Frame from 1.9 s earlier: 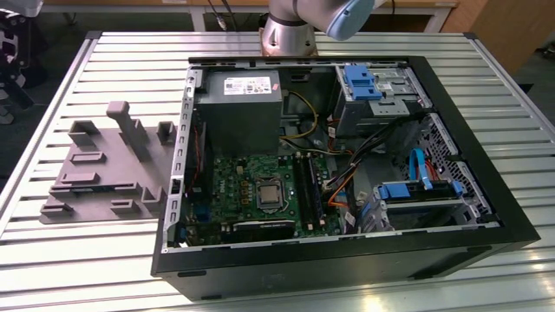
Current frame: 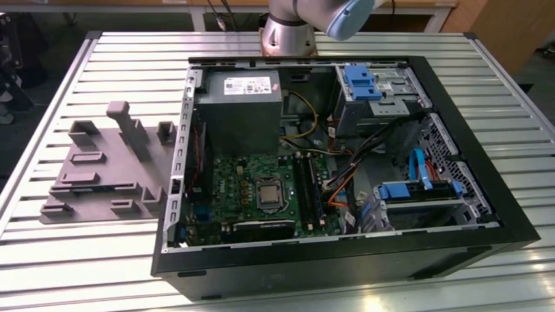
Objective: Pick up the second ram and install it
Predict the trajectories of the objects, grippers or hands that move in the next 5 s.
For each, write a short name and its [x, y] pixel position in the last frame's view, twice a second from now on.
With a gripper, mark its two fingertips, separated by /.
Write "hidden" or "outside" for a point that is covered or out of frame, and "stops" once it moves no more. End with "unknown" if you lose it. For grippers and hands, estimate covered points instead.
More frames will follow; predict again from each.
gripper: [29, 115]/[28, 115] [30, 117]/[30, 117] [32, 118]/[31, 118] [35, 118]/[33, 123] [40, 119]/[35, 128] [43, 122]/[39, 130] [47, 124]/[42, 133] [50, 127]/[45, 136] [51, 128]/[46, 137] stops

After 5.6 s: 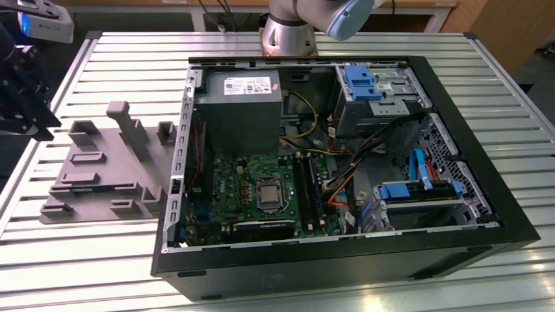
gripper: [56, 132]/[50, 144] [60, 136]/[54, 148] [63, 138]/[57, 151] [65, 141]/[59, 153] [68, 144]/[63, 157] [71, 149]/[66, 161] [73, 152]/[68, 164] [73, 152]/[68, 164] [74, 154]/[69, 167] [78, 164]/[73, 176] [81, 167]/[76, 180]

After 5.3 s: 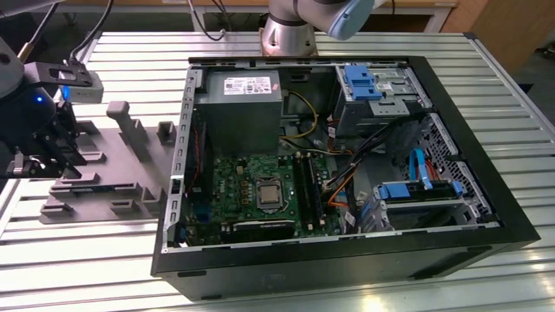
gripper: [82, 169]/[78, 181] [82, 169]/[78, 181] [84, 171]/[79, 183] [86, 174]/[82, 186] [88, 176]/[84, 188] [88, 176]/[84, 188] [88, 176]/[84, 188] [89, 177]/[85, 189] [91, 180]/[87, 192] stops

